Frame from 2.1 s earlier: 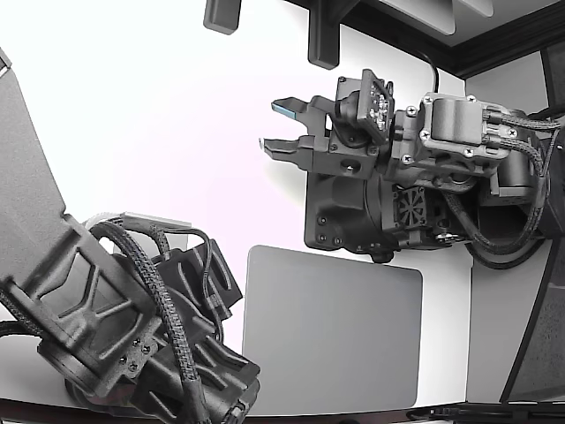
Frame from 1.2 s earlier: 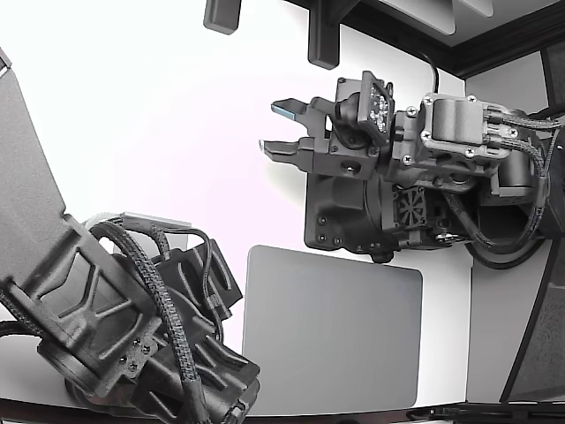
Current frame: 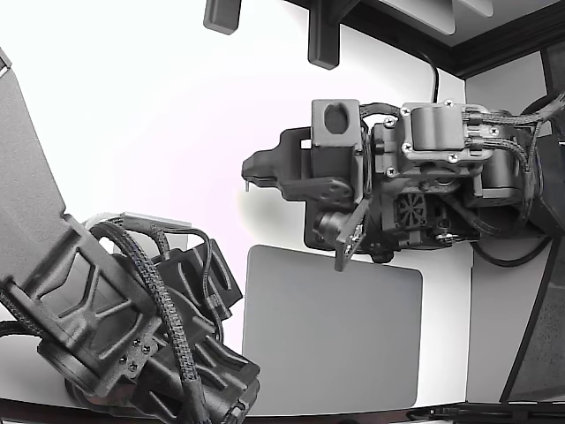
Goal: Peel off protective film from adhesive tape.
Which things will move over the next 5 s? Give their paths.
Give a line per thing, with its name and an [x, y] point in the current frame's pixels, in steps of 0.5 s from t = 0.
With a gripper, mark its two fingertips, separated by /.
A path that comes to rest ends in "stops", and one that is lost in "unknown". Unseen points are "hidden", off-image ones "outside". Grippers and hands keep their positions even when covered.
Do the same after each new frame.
right gripper: [244, 168]/[244, 175] [230, 166]/[230, 172] [219, 175]/[219, 180] [213, 184]/[213, 189] [209, 192]/[209, 198] [205, 201]/[205, 207] [202, 205]/[202, 212] [200, 208]/[199, 214] stops

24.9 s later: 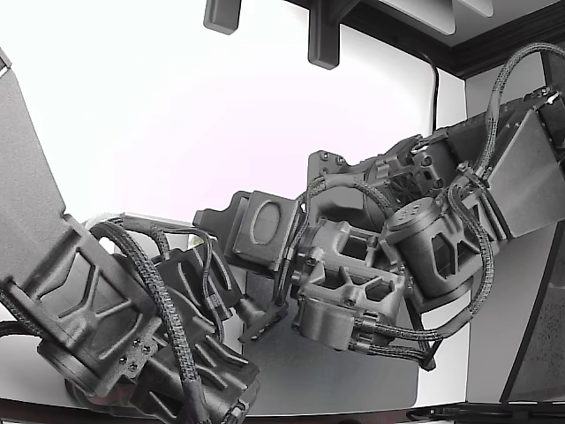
right gripper: [195, 216]/[194, 223] [198, 218]/[197, 224] [200, 219]/[199, 225] [202, 221]/[201, 227] [201, 224]/[200, 230] [200, 226]/[199, 233] [199, 228]/[198, 234] [201, 228]/[200, 234] [203, 226]/[202, 232] [200, 225]/[199, 231] [196, 226]/[195, 233]

